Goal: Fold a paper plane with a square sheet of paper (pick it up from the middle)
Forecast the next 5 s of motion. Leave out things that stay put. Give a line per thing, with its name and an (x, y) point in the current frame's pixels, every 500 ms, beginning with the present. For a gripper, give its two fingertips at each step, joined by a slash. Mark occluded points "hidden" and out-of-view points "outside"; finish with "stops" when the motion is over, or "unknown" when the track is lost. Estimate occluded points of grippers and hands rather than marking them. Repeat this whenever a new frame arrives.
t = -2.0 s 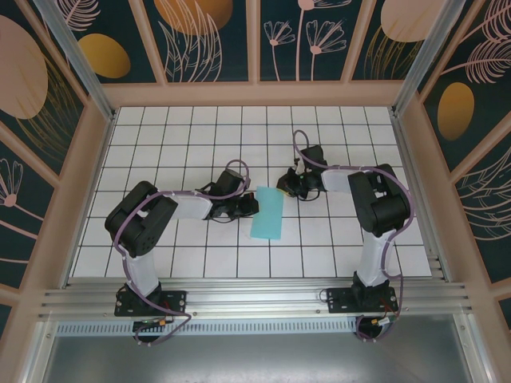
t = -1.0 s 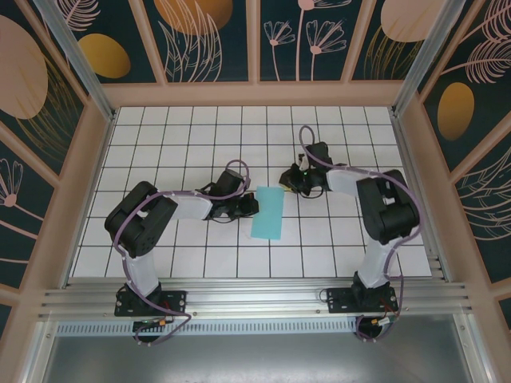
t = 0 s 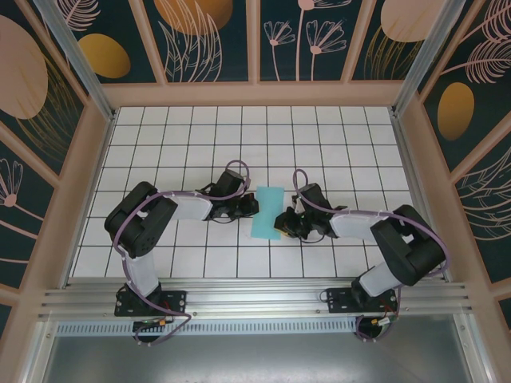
robot's left gripper: (257, 210)/(257, 210) (257, 210)/(257, 210) (247, 197)/(257, 194) (240, 203)/(251, 199) (242, 209)/(253, 205) (248, 212)/(257, 209) (252, 212)/(260, 209) (256, 211)/(261, 209) stops
robot's right gripper: (274, 227)/(277, 229) (275, 237)/(278, 239) (279, 212)/(284, 215) (281, 214)/(286, 215) (281, 214)/(286, 215) (281, 214)/(286, 215) (281, 214)/(286, 215) (280, 213)/(286, 214) (279, 213)/(292, 215) (252, 244)/(267, 233) (254, 234)/(263, 227)

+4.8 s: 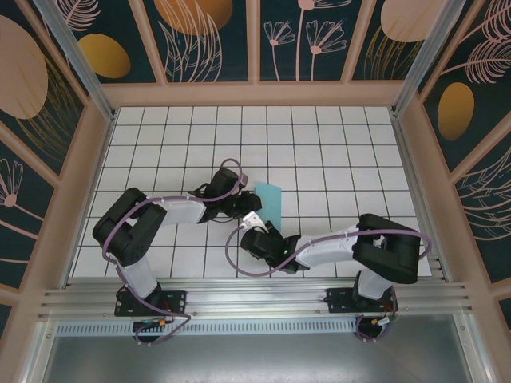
robot's left gripper: (258, 208)/(262, 206) (257, 210)/(261, 208) (246, 199)/(255, 195) (227, 199)/(237, 194) (237, 204)/(245, 200) (242, 209)/(250, 206) (248, 210)/(255, 206) stops
robot's right gripper: (250, 237)/(262, 227) (257, 230)/(260, 227) (258, 226)/(259, 225) (260, 223)/(260, 223) (266, 221)/(266, 221) (271, 219)/(271, 218) (276, 218)/(276, 218) stops

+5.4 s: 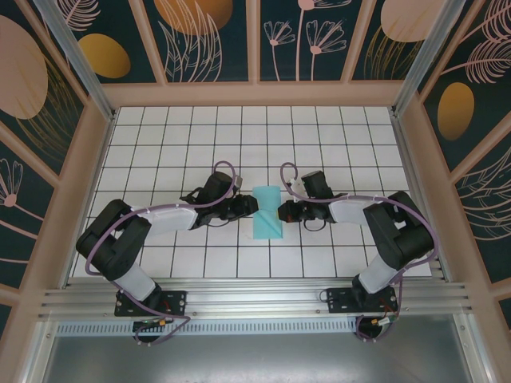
robot's left gripper: (251, 211)/(258, 208) (251, 211)/(258, 208) (251, 212)/(258, 209) (251, 212)/(258, 209) (262, 206)/(266, 204) (268, 207)/(272, 205) (265, 215)/(269, 213) stops
robot's right gripper: (278, 215)/(278, 215) (277, 216)/(278, 216) (278, 216)/(278, 216) (278, 215)/(278, 215) (278, 215)/(278, 215) (278, 215)/(278, 215) (277, 215)/(277, 215) (277, 207)/(281, 207) (270, 228)/(270, 228) stops

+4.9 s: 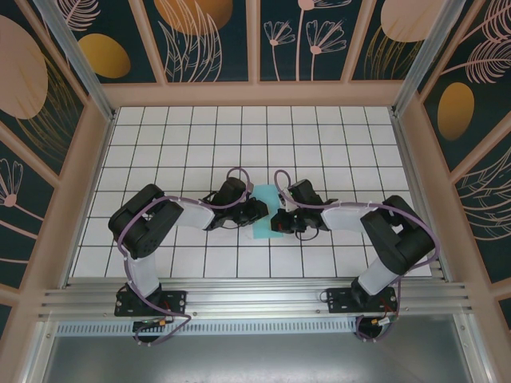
robot's left gripper: (265, 215)/(268, 213) (265, 215)/(268, 213) (265, 215)/(269, 214) (266, 216)/(269, 214) (266, 216)/(269, 214) (266, 216)/(269, 214) (266, 215)/(271, 213) (267, 208)/(268, 207) (270, 220)/(271, 220) stops
robot's right gripper: (272, 228)/(272, 228) (273, 228)/(273, 229) (275, 230)/(276, 230) (280, 234)/(280, 234) (284, 238)/(284, 238) (281, 233)/(282, 233) (278, 236)/(279, 236) stops

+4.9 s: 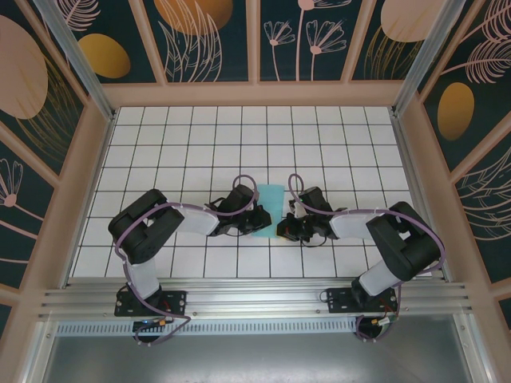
robot's left gripper: (268, 223)/(270, 222) (263, 215)/(265, 214) (258, 209)/(261, 208) (255, 206)/(258, 205) (254, 200)/(258, 198) (265, 210)/(268, 209) (262, 212)/(264, 211) stops
robot's right gripper: (277, 234)/(277, 235) (277, 234)/(277, 235) (277, 234)/(277, 234) (277, 234)/(277, 235) (277, 234)/(277, 234) (277, 234)/(277, 234) (277, 230)/(277, 231) (267, 223)/(267, 223) (266, 223)/(266, 223) (269, 226)/(269, 227) (277, 234)/(277, 234)

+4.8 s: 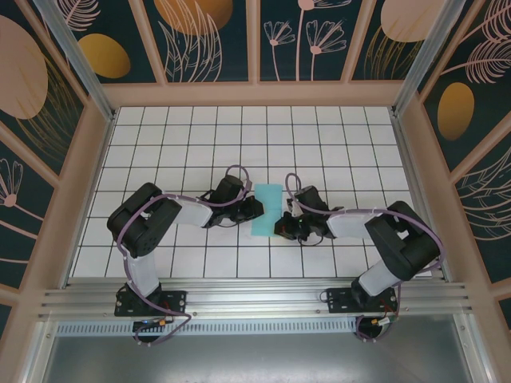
robot's right gripper: (275, 233)/(275, 233) (278, 234)/(278, 234) (267, 220)/(268, 220) (266, 220)/(266, 221) (268, 224)/(268, 224) (270, 227)/(271, 227) (275, 226)/(276, 226) (273, 235)/(273, 235) (271, 234)/(273, 235) (270, 230)/(271, 231) (269, 237)/(270, 238)

